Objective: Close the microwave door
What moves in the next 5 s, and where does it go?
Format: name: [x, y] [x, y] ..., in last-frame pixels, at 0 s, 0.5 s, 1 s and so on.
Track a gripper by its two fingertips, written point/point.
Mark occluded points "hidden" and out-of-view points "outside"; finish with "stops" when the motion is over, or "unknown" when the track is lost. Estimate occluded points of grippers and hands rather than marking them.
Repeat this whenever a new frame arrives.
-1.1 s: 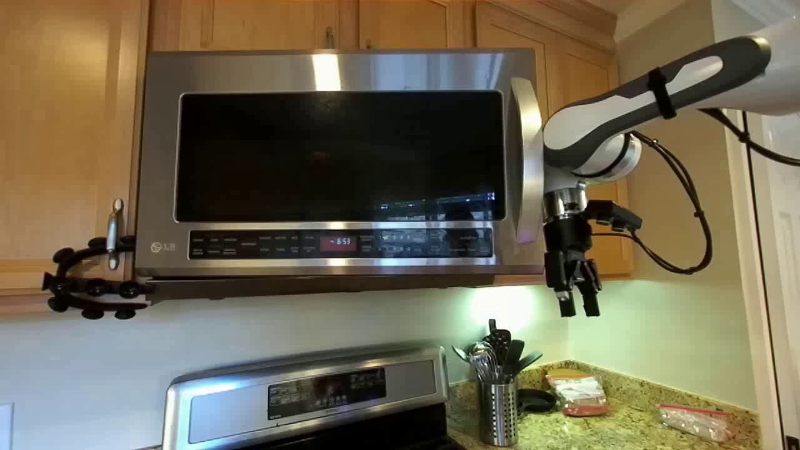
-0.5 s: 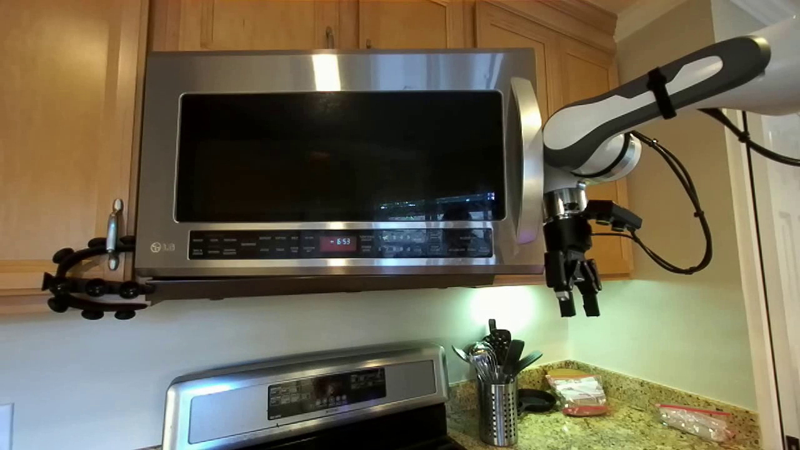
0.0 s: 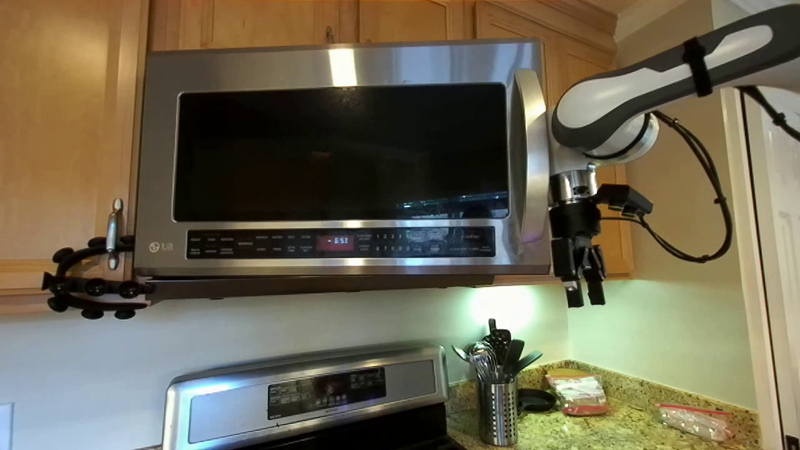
stainless steel microwave door: [346, 160] [351, 157] [356, 153] [358, 151] [358, 151] [347, 157] [332, 165] [319, 172] [320, 172] [318, 173] [311, 176]
black robot gripper: [575, 306]/[598, 304] [597, 302]/[615, 299] [618, 299]/[632, 294] [587, 283]/[596, 280] [563, 268]/[572, 265] [551, 269]/[559, 266] [543, 276]/[550, 273] [533, 281]/[540, 279] [508, 264]/[513, 266] [487, 250]/[493, 255] [469, 247]/[477, 253]

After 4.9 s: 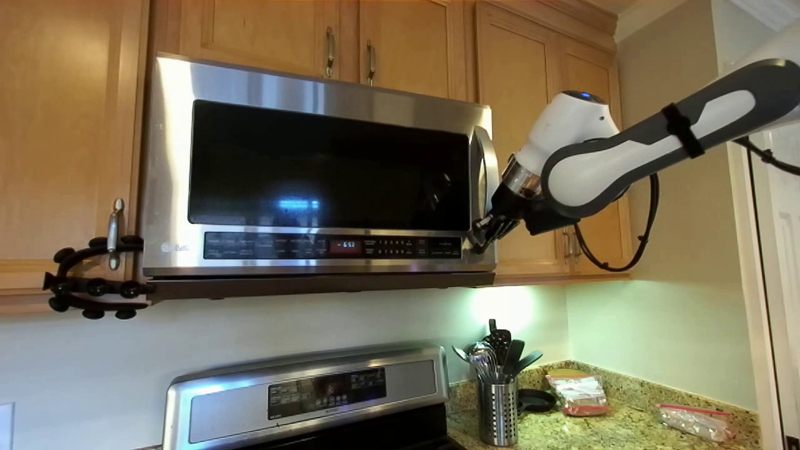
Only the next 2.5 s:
black robot gripper: [470, 246]/[478, 252] [465, 249]/[473, 255] [461, 252]/[468, 258] [479, 268]/[490, 271] [502, 285]/[515, 285] [522, 301]/[539, 299]

